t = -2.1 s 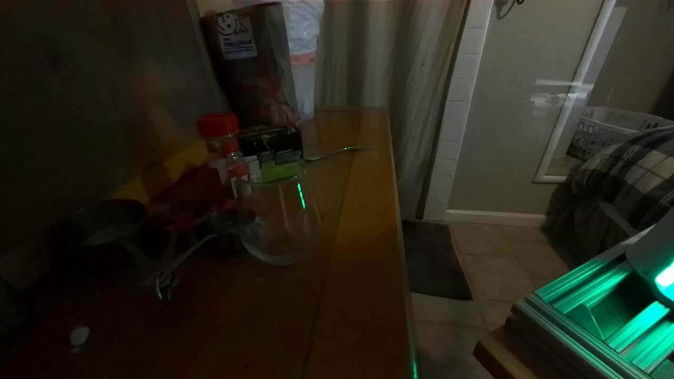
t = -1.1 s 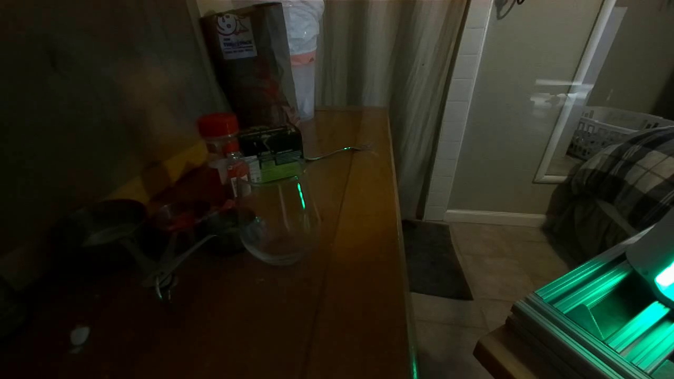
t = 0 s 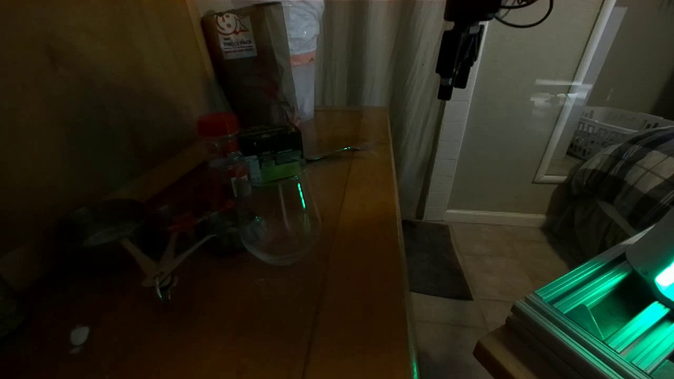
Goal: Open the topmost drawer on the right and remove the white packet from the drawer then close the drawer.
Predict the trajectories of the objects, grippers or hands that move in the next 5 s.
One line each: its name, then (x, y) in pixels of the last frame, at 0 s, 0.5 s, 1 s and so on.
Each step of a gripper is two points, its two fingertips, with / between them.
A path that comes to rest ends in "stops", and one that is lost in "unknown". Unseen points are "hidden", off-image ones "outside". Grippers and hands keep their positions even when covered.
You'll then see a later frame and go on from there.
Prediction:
gripper: (459, 87)/(444, 98) (448, 98)/(435, 107) (418, 136)/(415, 145) (435, 154)/(441, 162) (442, 160)/(448, 167) (443, 170)/(446, 177) (434, 202)/(436, 209) (428, 211)/(430, 217) (407, 202)/(413, 212) (402, 204)/(410, 217) (399, 205)/(405, 218)

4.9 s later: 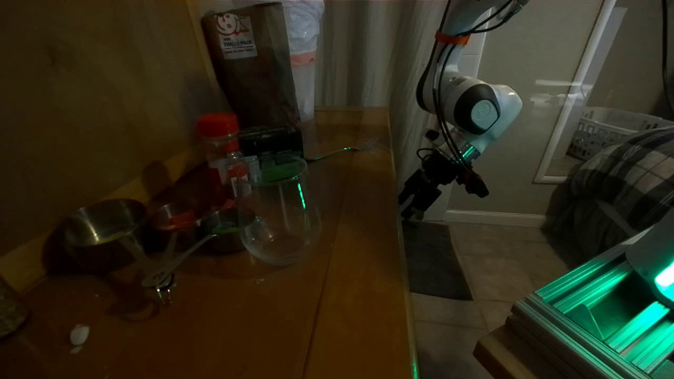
wooden drawer: hidden hidden hidden hidden hidden hidden (398, 234) (420, 237) (437, 239) stops
white snack packet: hidden hidden hidden hidden hidden hidden hidden (413, 245) (425, 247) stops
gripper: (399, 204)/(405, 217) (397, 206)/(400, 215) (398, 209)/(403, 221) (396, 210)/(398, 217) (398, 210)/(400, 217) (420, 210)/(422, 218) (425, 211)/(427, 218) (442, 211)/(447, 219) (461, 210)/(466, 218) (486, 174)/(494, 190) (476, 166)/(488, 183)

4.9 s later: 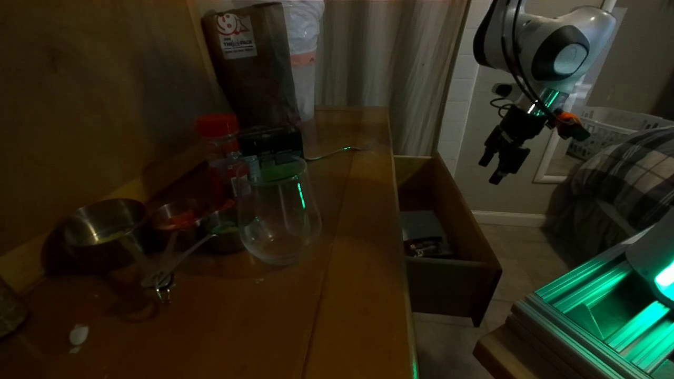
white snack packet: (427, 247) (427, 247) (427, 247) (427, 247) (427, 247) (427, 247) (427, 247) (427, 247) (426, 245) (426, 217) (427, 170)
gripper: (482, 166)/(493, 182) (449, 171)/(462, 188) (431, 183)/(444, 200) (424, 208)/(437, 224) (422, 226)/(436, 241) (421, 238)/(431, 248) (419, 237)/(430, 249) (422, 244)/(425, 248) (423, 240)/(423, 240) (424, 208)/(424, 208) (424, 160)/(424, 160)

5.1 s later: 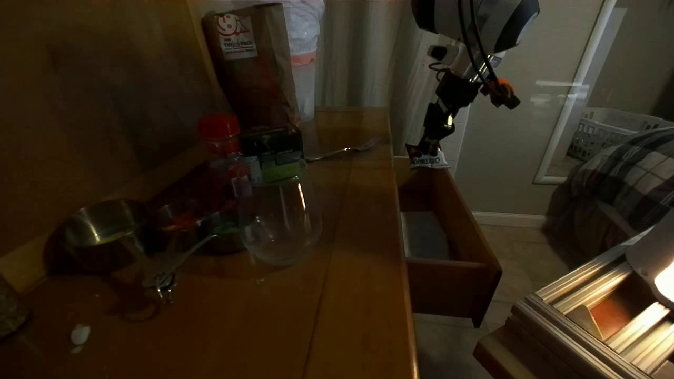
white snack packet: (428, 157) (414, 120) (398, 101) (378, 95) (372, 114) (369, 127) stops
gripper: (421, 147)/(421, 148) (410, 112)/(410, 112) (394, 89)/(394, 89) (378, 85)/(378, 85) (373, 102)/(373, 104) (375, 105)/(375, 111) (411, 101)/(412, 113) (434, 113)/(437, 128) (440, 131)/(443, 146) (461, 137)/(464, 150) (463, 147)/(469, 158)

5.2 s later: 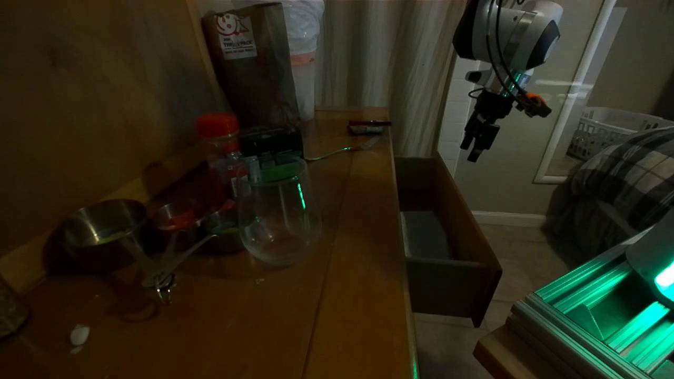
gripper: (464, 149)/(471, 160) (460, 143)/(467, 155) (462, 145)/(470, 156) (466, 152)/(477, 161) (465, 155)/(476, 163) (465, 155)/(475, 163) (464, 156)/(474, 163) (448, 162)/(460, 170) (445, 160)/(460, 170) (465, 169)/(478, 177) (455, 191)/(459, 194)

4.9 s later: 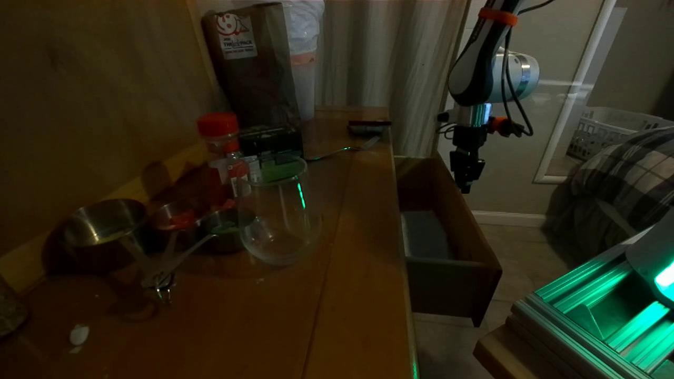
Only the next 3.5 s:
gripper: (458, 188)/(465, 192) (444, 193)/(444, 193) (406, 196)/(406, 197) (384, 200)/(384, 200) (401, 189)/(402, 191) (419, 149)/(425, 154) (426, 103)/(435, 105) (432, 90)/(442, 90)

